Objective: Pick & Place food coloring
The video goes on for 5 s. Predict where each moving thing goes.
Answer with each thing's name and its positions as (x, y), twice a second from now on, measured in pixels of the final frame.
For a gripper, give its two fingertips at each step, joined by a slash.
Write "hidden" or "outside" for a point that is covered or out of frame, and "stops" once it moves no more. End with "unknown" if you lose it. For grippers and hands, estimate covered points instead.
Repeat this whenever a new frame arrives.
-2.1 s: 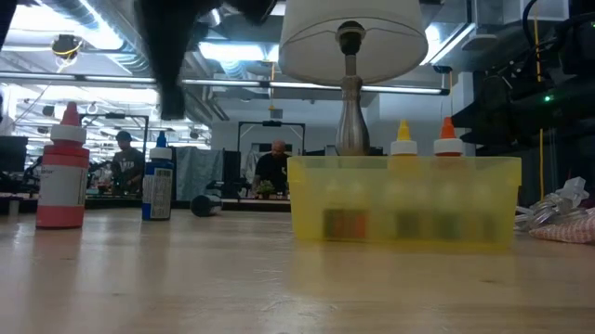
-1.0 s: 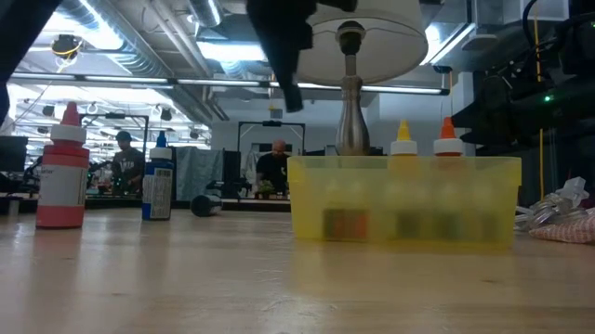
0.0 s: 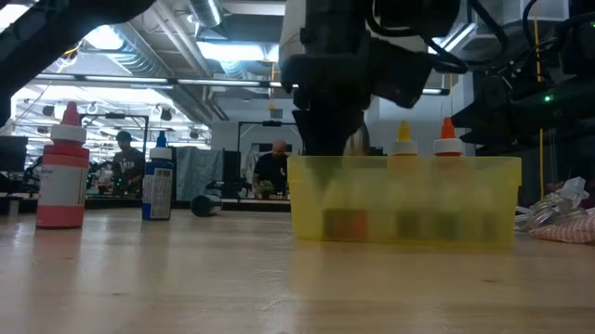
small dark food coloring bottle: (325, 197) (328, 206) stops
robot's left gripper: (325, 191)/(324, 192) (323, 203)/(321, 205) (335, 166)/(333, 169) (293, 93)/(307, 76) (172, 123)/(206, 100) outside/(3, 115) outside outside outside outside outside

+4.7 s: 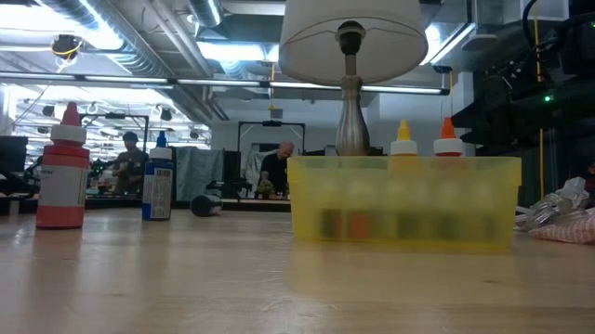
small green bottle with white cap: hidden hidden hidden (183, 122) (268, 137) (303, 152) (311, 176) (316, 190) (319, 199) (322, 205) (324, 208)
robot's left gripper: outside outside outside (137, 118)/(130, 113) (267, 135)/(266, 133) (296, 142)/(297, 140) (300, 169)/(299, 168) (312, 174)/(311, 173) (309, 187)/(308, 188) (307, 196)/(306, 197) (308, 189)/(304, 191)

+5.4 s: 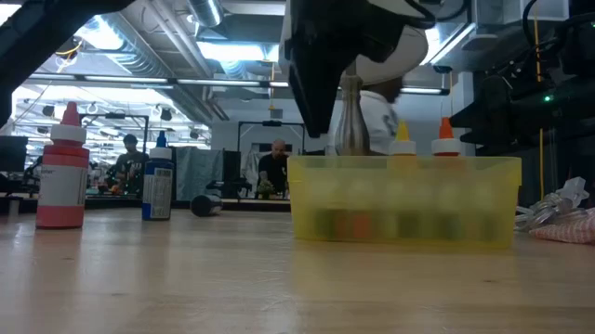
robot's left gripper: (313, 138)/(318, 135) (272, 119)/(282, 111) (209, 103)/(225, 100) (195, 103)/(216, 95) (198, 136)/(222, 133) (201, 162)/(226, 163) (198, 192)/(224, 195) (201, 206)/(228, 209) (201, 207)/(227, 210) (201, 213)/(228, 215) (206, 213)/(221, 215)

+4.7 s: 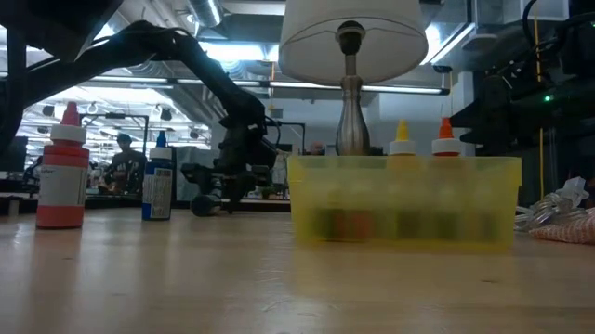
purple food coloring bottle: (206, 205) (204, 205) (196, 205) (193, 200) (199, 167) (199, 114) (194, 53) (204, 7) (285, 4) (369, 41) (383, 100)
robot's left gripper: (203, 213)/(227, 215) (207, 213)/(217, 214) (207, 212)/(212, 212) (206, 207)/(210, 207) (216, 169)/(220, 169) (217, 112)/(221, 111) (216, 49)/(219, 46) outside outside outside (400, 57)/(405, 54)

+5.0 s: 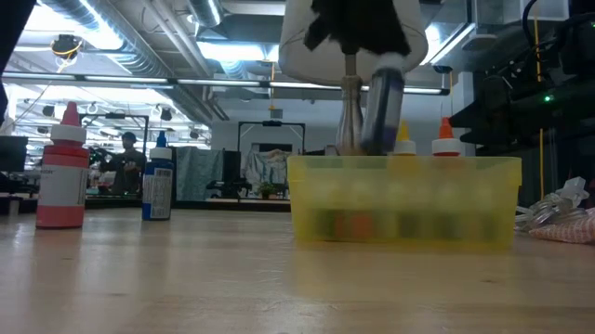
purple food coloring bottle: (383, 100) (383, 132) (382, 163) (373, 176) stops
blue food coloring bottle: (158, 180) (158, 180) (158, 180) (158, 180) (158, 180) (158, 180) (158, 180) (158, 180) (156, 180) (158, 180) (173, 156)
robot's left gripper: (400, 57)/(405, 54) (393, 101)/(397, 99) (396, 116)/(401, 115) (404, 128)/(412, 125) (361, 93)/(377, 84) (271, 55)/(292, 43) (196, 105)/(218, 98) (156, 149)/(175, 148) (156, 159)/(173, 157) (158, 160)/(167, 159) (170, 142)/(178, 139)

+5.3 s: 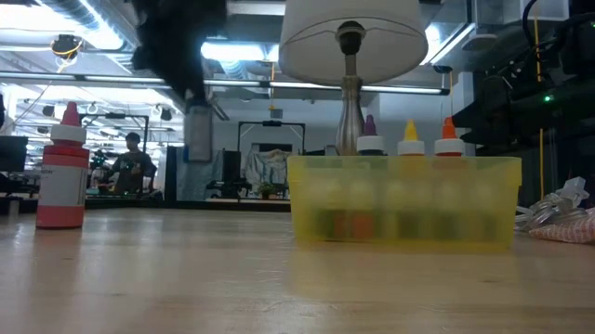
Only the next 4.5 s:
blue food coloring bottle: (198, 121) (273, 110) (325, 122) (342, 154) (343, 170) (345, 178) stops
robot's left gripper: (196, 106)/(202, 101) (277, 77)/(286, 70) (314, 108)/(325, 103) (339, 128)/(351, 124) (332, 148)/(343, 146) (337, 147)/(351, 144) (311, 122)/(335, 113) (223, 106)/(247, 90) (140, 122)/(155, 110) (79, 144)/(82, 137)

